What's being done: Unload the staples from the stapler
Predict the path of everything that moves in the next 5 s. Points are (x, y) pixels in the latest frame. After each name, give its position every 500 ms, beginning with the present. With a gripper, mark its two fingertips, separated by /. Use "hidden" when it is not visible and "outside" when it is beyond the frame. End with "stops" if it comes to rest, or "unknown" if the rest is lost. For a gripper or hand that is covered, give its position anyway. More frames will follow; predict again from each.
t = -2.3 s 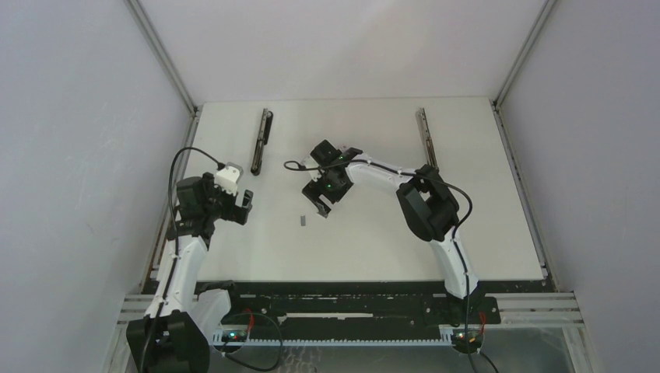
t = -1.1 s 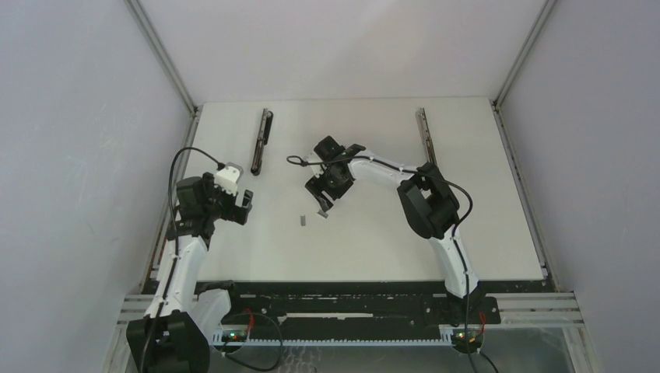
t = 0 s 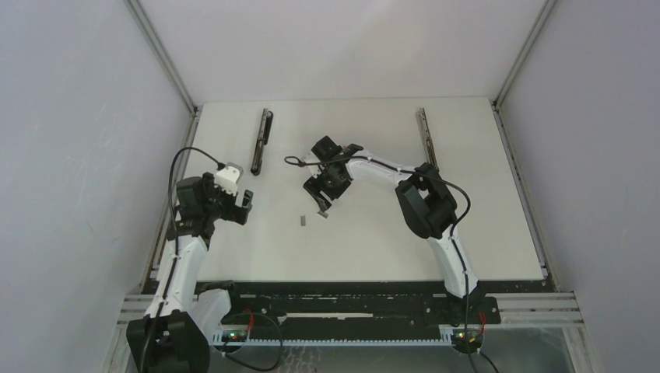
robot's right gripper: (323, 211)/(335, 198) (323, 211)/(335, 198) (325, 208)/(334, 198) (326, 207)/(333, 199) (327, 206)/(330, 203) (328, 207)/(331, 203) (330, 206)/(333, 204) (329, 208)/(331, 206) (330, 208)/(330, 208) (330, 209)/(333, 208) (336, 204)/(342, 199)

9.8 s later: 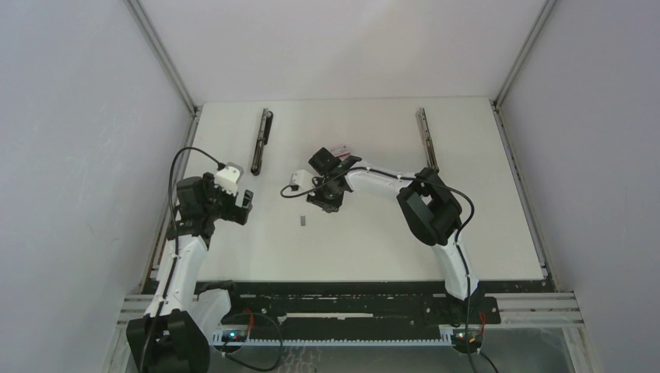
robot's left gripper: (224, 194)/(250, 206) (225, 194)/(251, 206) (230, 199)/(254, 212) (231, 199)/(255, 212) (246, 193)/(264, 214) (283, 185)/(287, 214) (308, 197)/(304, 222) (319, 204)/(315, 220) (323, 205)/(320, 214) (322, 209)/(321, 216) (323, 211)/(322, 215)

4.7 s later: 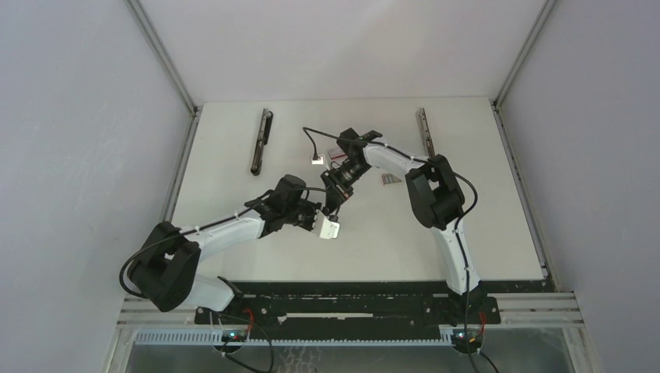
small grey staple strip: (333, 217) (333, 217) (333, 217) (336, 214) (336, 213) (336, 217) (339, 223) (342, 230) (346, 239) stops
robot's left gripper: (323, 210)/(321, 215) (323, 212)/(322, 215) (323, 212)/(322, 215) (324, 211)/(324, 213) (328, 217)/(327, 219) (335, 216)/(334, 218) (337, 226)/(337, 227) (339, 234)/(339, 235) (341, 243)/(342, 244) (343, 244)/(344, 245) (343, 239)/(344, 240)
robot's right gripper: (327, 213)/(328, 213) (327, 214)/(328, 213) (327, 215)/(328, 214) (331, 211)/(333, 209) (353, 186)/(356, 183) (371, 175)/(375, 171) stops

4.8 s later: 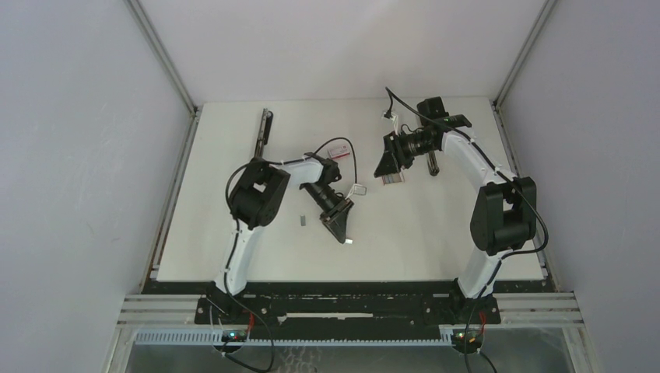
robot's left gripper: (343, 241)/(345, 242) (342, 238)/(344, 238) (338, 233)/(343, 234) (325, 209)/(333, 214) (280, 162)/(298, 176) (227, 162)/(254, 170) (204, 165)/(235, 170) stops
robot's right gripper: (376, 174)/(380, 171) (376, 174)/(380, 171) (375, 174)/(380, 170) (373, 182)/(381, 171) (348, 222)/(358, 197) (324, 208)/(340, 189) (305, 216)/(320, 205) (303, 216)/(313, 210) stops

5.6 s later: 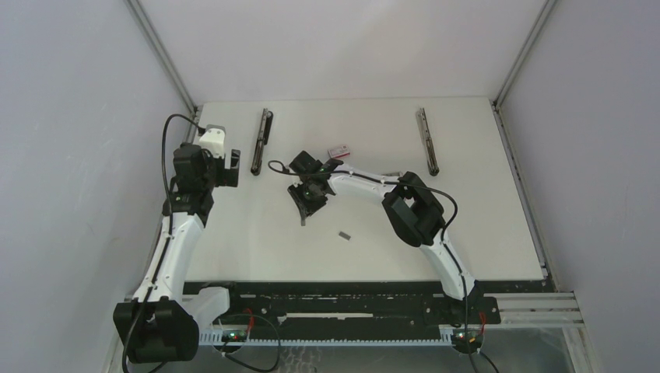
small grey staple strip: (303, 221) (303, 219) (303, 219) (303, 219) (303, 220) (304, 220) (306, 218) (322, 197) (346, 179) (366, 177) (386, 176)
robot's right gripper: (303, 218)/(309, 215) (305, 217)/(308, 215) (305, 217)/(308, 216) (302, 216)/(305, 214) (303, 218)/(306, 216) (304, 218)/(305, 217) (306, 217)/(306, 217) (315, 198)/(316, 198) (369, 164)/(369, 164) (392, 164)/(392, 164) (397, 175)/(398, 175)

